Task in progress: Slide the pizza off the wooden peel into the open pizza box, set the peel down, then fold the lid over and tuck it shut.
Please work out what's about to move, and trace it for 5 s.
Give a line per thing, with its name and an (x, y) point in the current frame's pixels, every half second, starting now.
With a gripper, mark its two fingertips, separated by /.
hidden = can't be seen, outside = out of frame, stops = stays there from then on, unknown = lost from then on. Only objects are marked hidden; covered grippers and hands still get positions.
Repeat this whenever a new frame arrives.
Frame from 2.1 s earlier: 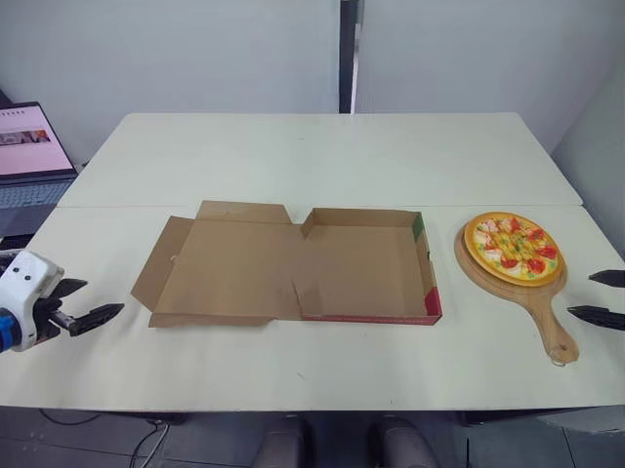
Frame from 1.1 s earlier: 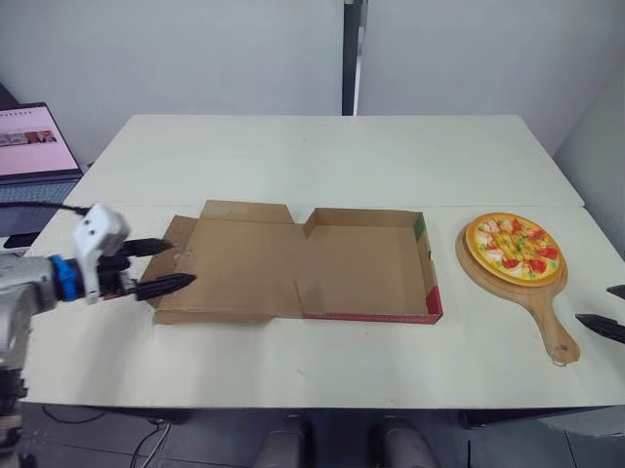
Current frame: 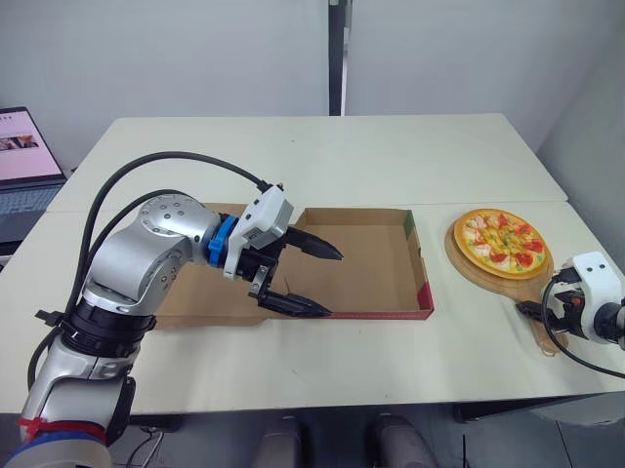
round pizza: (501, 243) (493, 241) (490, 225) (488, 189) (444, 182) (412, 196) (399, 193) (384, 214) (369, 242) (353, 270) (353, 270)
wooden pizza peel: (505, 265) (499, 262) (496, 247) (497, 210) (456, 198) (428, 206) (417, 201) (443, 205) (478, 211) (514, 216) (523, 256)
left gripper: (344, 257)/(333, 313) (343, 256)/(333, 312) (333, 246)/(327, 299) (317, 229)/(316, 279) (287, 223)/(292, 270) (276, 229)/(282, 275) (275, 234)/(280, 280) (290, 227)/(296, 275) (309, 217)/(315, 267) (328, 207)/(334, 259) (372, 215)/(377, 269)
right gripper: (535, 294)/(516, 305) (526, 296)/(514, 302) (525, 281)/(516, 287) (530, 243)/(520, 250) (504, 223)/(492, 236) (481, 223)/(471, 239) (473, 212)/(463, 231) (496, 223)/(485, 239) (526, 240)/(515, 252) (557, 256)/(544, 265) (559, 299)/(542, 306)

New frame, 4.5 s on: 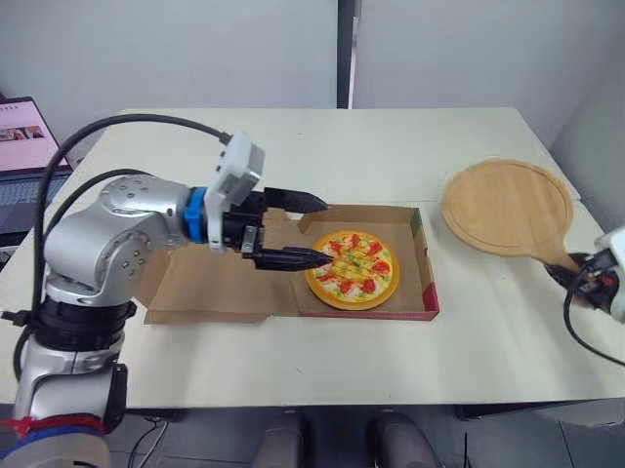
wooden pizza peel: (514, 216) (523, 256) (523, 261) (516, 258) (523, 260) stops
cardboard pizza box: (285, 264) (285, 264) (285, 264) (286, 264) (290, 261) (291, 260) (290, 258) (288, 248) (302, 227) (309, 221) (306, 223)
left gripper: (328, 207)/(334, 259) (372, 215)/(377, 269) (357, 216)/(368, 265) (274, 230)/(294, 262) (204, 293)/(208, 310) (179, 305)/(177, 316) (183, 285)/(182, 296) (184, 274)/(185, 283) (215, 233)/(214, 241) (231, 219)/(229, 226) (231, 224)/(229, 231)
right gripper: (557, 256)/(544, 265) (559, 299)/(542, 306) (566, 299)/(527, 315) (481, 220)/(458, 262) (405, 217)/(399, 263) (372, 214)/(374, 263) (369, 211)/(372, 260) (371, 206)/(370, 255) (394, 194)/(390, 229) (406, 187)/(420, 212) (416, 204)/(421, 223)

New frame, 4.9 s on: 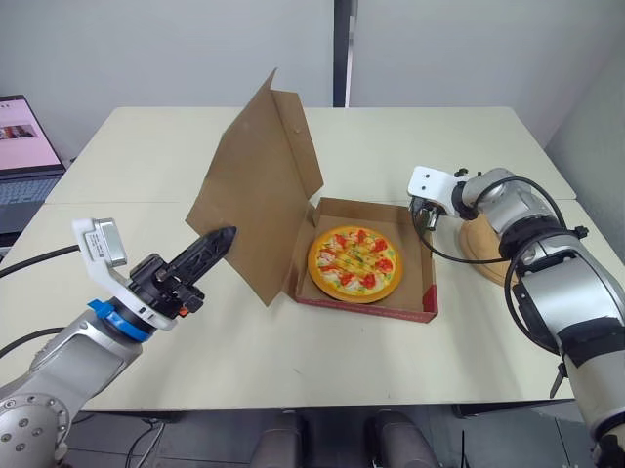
round pizza: (355, 264) (343, 270) (318, 263) (318, 263) (327, 260) (343, 254) (365, 253) (374, 256) stops
cardboard pizza box: (309, 223) (298, 221) (320, 223) (320, 227) (332, 219) (351, 202) (382, 198) (395, 211) (393, 230) (392, 241) (393, 244)
left gripper: (235, 227)/(233, 234) (214, 213)/(212, 219) (245, 167)/(243, 173) (247, 169)/(245, 175) (260, 161)/(257, 167) (279, 146)/(276, 152) (316, 136)/(314, 142) (331, 147)/(329, 153) (325, 173)/(323, 179) (327, 186)/(324, 191) (329, 187)/(327, 193)
right gripper: (414, 200)/(422, 222) (426, 218)/(419, 227) (416, 265)/(409, 273) (420, 204)/(405, 219) (424, 170)/(409, 183) (428, 154)/(417, 161) (452, 160)/(445, 164) (465, 181)/(457, 185) (463, 196)/(454, 198) (473, 199)/(450, 197) (494, 200)/(456, 199)

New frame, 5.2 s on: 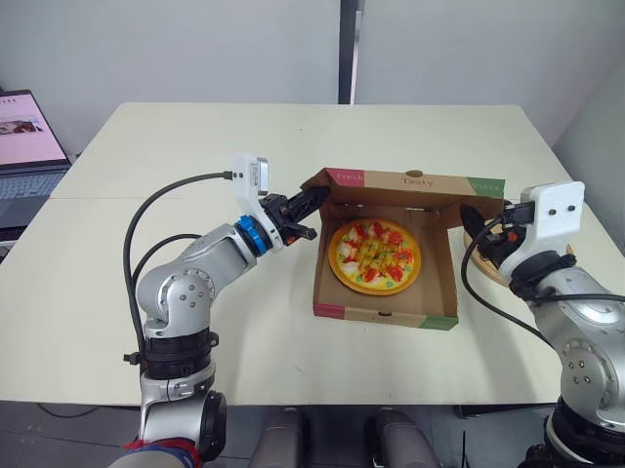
cardboard pizza box: (393, 245) (392, 249) (392, 264) (391, 264) (390, 265) (389, 267) (388, 267) (390, 266) (390, 266) (390, 257) (391, 228)
left gripper: (329, 187)/(327, 193) (329, 193)/(327, 199) (326, 218)/(325, 225) (320, 222)/(320, 230) (311, 232)/(318, 246) (302, 243)/(316, 262) (291, 240)/(306, 261) (277, 219)/(286, 235) (297, 210)/(315, 248) (312, 201)/(315, 207) (320, 182)/(319, 186)
right gripper: (503, 202)/(461, 204) (483, 209)/(474, 211) (478, 250)/(465, 255) (478, 267)/(447, 280) (476, 258)/(454, 267) (473, 249)/(461, 254) (473, 245)/(467, 249) (478, 249)/(472, 254) (477, 246)/(471, 251) (477, 238)/(468, 245) (485, 225)/(462, 238)

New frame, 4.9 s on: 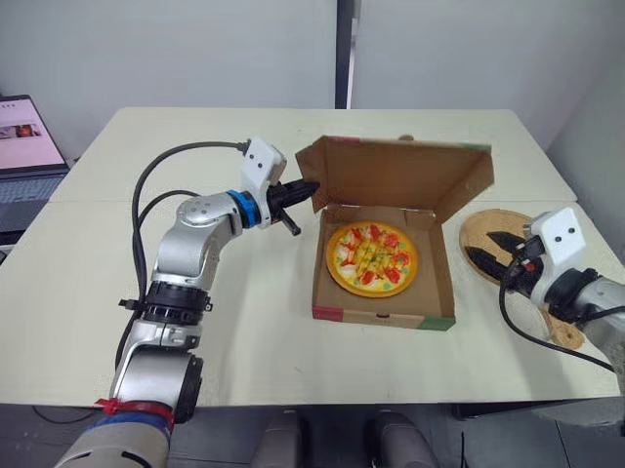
cardboard pizza box: (391, 228) (392, 228) (392, 227) (392, 227) (391, 254) (385, 270) (383, 277) stops
left gripper: (319, 182)/(318, 186) (321, 180)/(320, 184) (324, 182)/(323, 187) (326, 184)/(325, 189) (323, 211)/(322, 215) (313, 241)/(312, 246) (310, 254)/(309, 259) (312, 254)/(311, 259) (314, 254)/(313, 259) (325, 255)/(324, 260) (342, 257)/(342, 261)
right gripper: (486, 233)/(465, 248) (478, 194)/(448, 200) (474, 190)/(454, 195) (470, 187)/(459, 190) (466, 213)/(457, 215) (461, 246)/(453, 250) (455, 254)/(449, 258) (449, 245)/(444, 249) (443, 236)/(440, 240) (438, 235)/(436, 239) (434, 239)/(432, 244)

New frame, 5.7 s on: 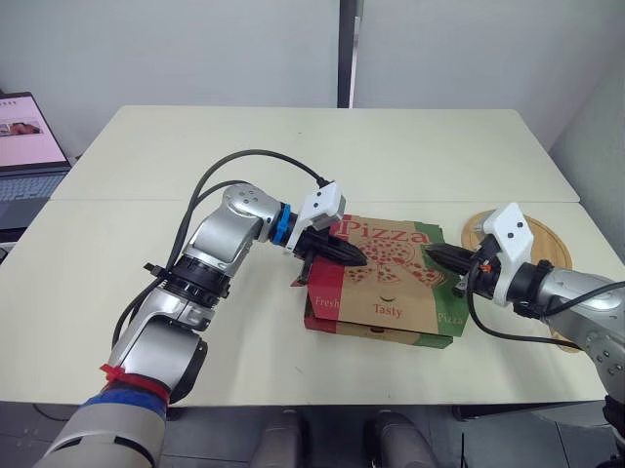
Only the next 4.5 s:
left gripper: (366, 259)/(366, 263) (367, 260)/(367, 265) (369, 262)/(368, 266) (369, 267)/(368, 270) (370, 270)/(368, 274) (370, 269)/(368, 273) (370, 267)/(368, 271) (371, 264)/(369, 269) (369, 266)/(367, 271) (366, 275)/(364, 279)
right gripper: (428, 246)/(426, 250) (451, 266)/(449, 269) (461, 294)/(459, 298) (456, 307)/(454, 312) (460, 317)/(458, 322) (460, 305)/(450, 328) (442, 286)/(421, 336) (443, 271)/(420, 320) (442, 270)/(417, 317) (440, 278)/(415, 322)

